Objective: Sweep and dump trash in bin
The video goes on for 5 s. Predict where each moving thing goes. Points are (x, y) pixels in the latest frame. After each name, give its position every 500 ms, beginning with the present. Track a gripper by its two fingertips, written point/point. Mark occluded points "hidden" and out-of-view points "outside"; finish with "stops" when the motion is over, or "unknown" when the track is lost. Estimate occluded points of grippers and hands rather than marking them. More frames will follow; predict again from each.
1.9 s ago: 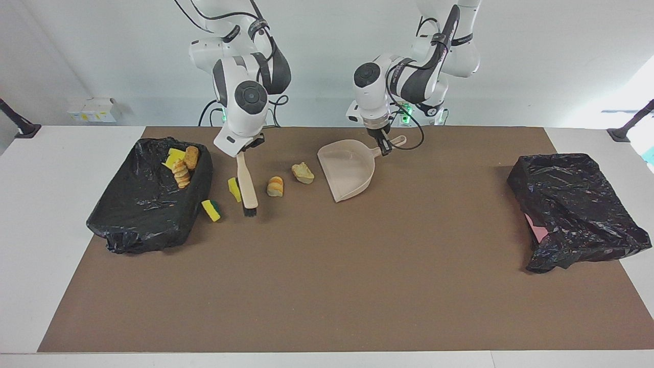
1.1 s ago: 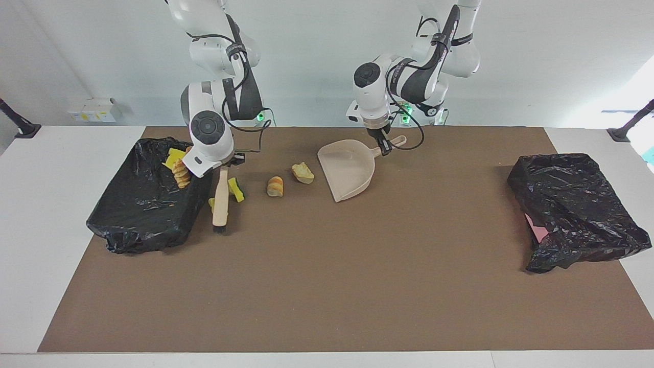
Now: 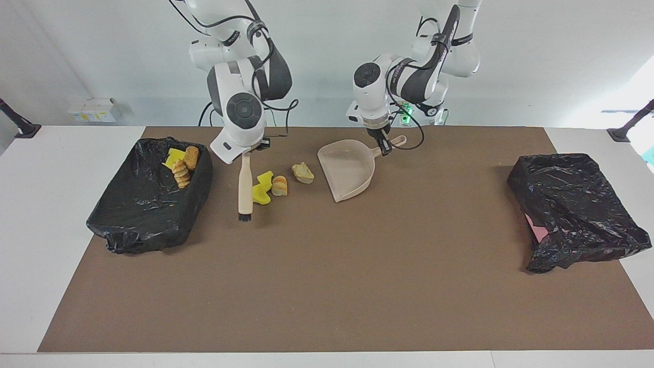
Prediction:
beige hand brush: (245, 187) (251, 189) (318, 172) (302, 170) (294, 166) (309, 167) (342, 163) (359, 158) (360, 151) stops
beige dustpan: (349, 168) (349, 168) (349, 169) (348, 171) (356, 178) (378, 185) (418, 188) (468, 185) (521, 180) (574, 182) (603, 187)
yellow sponge piece: (260, 195) (269, 194) (335, 183) (336, 186) (345, 194) (365, 202) (403, 205) (455, 202) (512, 197) (571, 200) (601, 205)
yellow sponge piece: (265, 181) (273, 180) (335, 171) (336, 174) (345, 182) (365, 187) (403, 188) (452, 184) (505, 179) (559, 183) (586, 189)
striped croissant piece: (279, 186) (286, 183) (340, 162) (340, 164) (348, 171) (369, 176) (407, 178) (456, 173) (507, 168) (558, 171) (582, 177)
pale bread chunk: (302, 173) (306, 170) (329, 153) (327, 155) (335, 162) (355, 165) (393, 164) (442, 158) (491, 155) (539, 161) (561, 170)
robot's left gripper: (382, 148)/(385, 155) (382, 148)/(385, 154) (381, 149)/(385, 155) (379, 151)/(383, 157) (387, 158)/(391, 164) (412, 170)/(415, 177) (459, 177)/(463, 185) (516, 171)/(520, 180) (572, 159)/(578, 168) (634, 160)/(642, 167) outside
robot's right gripper: (246, 148)/(254, 148) (244, 155)/(251, 155) (304, 145)/(311, 144) (299, 137)/(307, 136) (285, 130)/(293, 129) (299, 137)/(307, 136) (337, 139)/(343, 138) (357, 132)/(363, 132) (356, 130)/(364, 129) (344, 132)/(363, 132) (293, 123)/(319, 125)

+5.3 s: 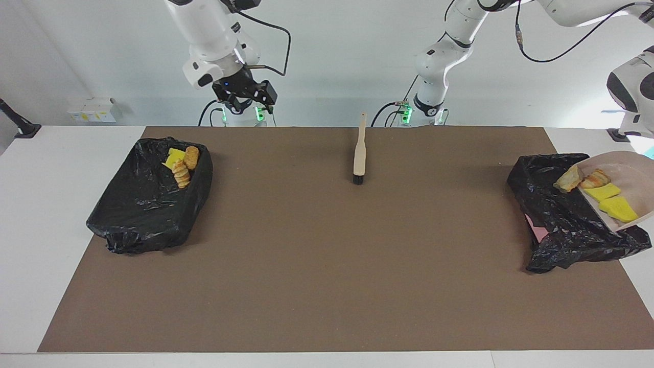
beige dustpan: (622, 188) (624, 178) (626, 173) (631, 166) (604, 166) (540, 175) (487, 188) (431, 205) (380, 222) (360, 230) (357, 231)
yellow sponge piece: (618, 209) (618, 202) (616, 202) (605, 224) (601, 234) stops
yellow sponge piece: (602, 191) (591, 200) (587, 204) (593, 207) stops
striped croissant piece: (595, 179) (593, 175) (590, 178) (581, 215) (577, 231) stops
pale bread chunk: (570, 178) (567, 179) (567, 181) (573, 195) (576, 201) stops
robot's left gripper: outside outside outside outside outside (570, 129)/(581, 136) (497, 148)/(507, 153) (428, 166)/(437, 169) (378, 181)/(388, 183) (352, 194)/(363, 195) (367, 200)/(396, 201)
robot's right gripper: (249, 111)/(278, 113) (203, 105)/(237, 109) (190, 103)/(225, 107) (177, 103)/(212, 106) (177, 101)/(212, 105) (173, 102)/(209, 105) (172, 101)/(207, 104) (169, 100)/(204, 104) (168, 100)/(203, 104) (167, 99)/(202, 103) (164, 96)/(198, 100)

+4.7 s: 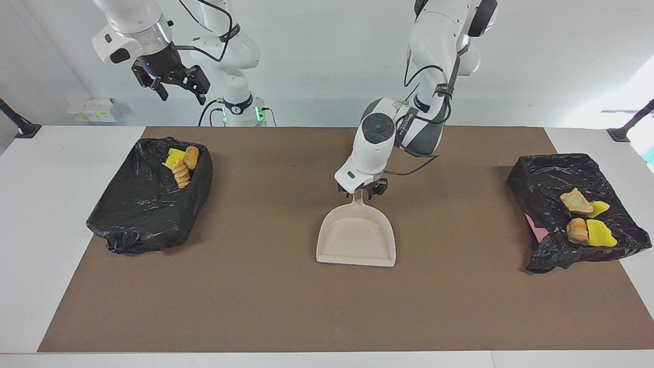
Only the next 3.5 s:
robot's left gripper: (349, 195)/(368, 197) (388, 206)/(417, 207) (446, 218)/(476, 218) (486, 206)/(520, 208) (514, 174)/(549, 173) (518, 140)/(554, 139) (518, 132)/(554, 131) (518, 131)/(554, 131)

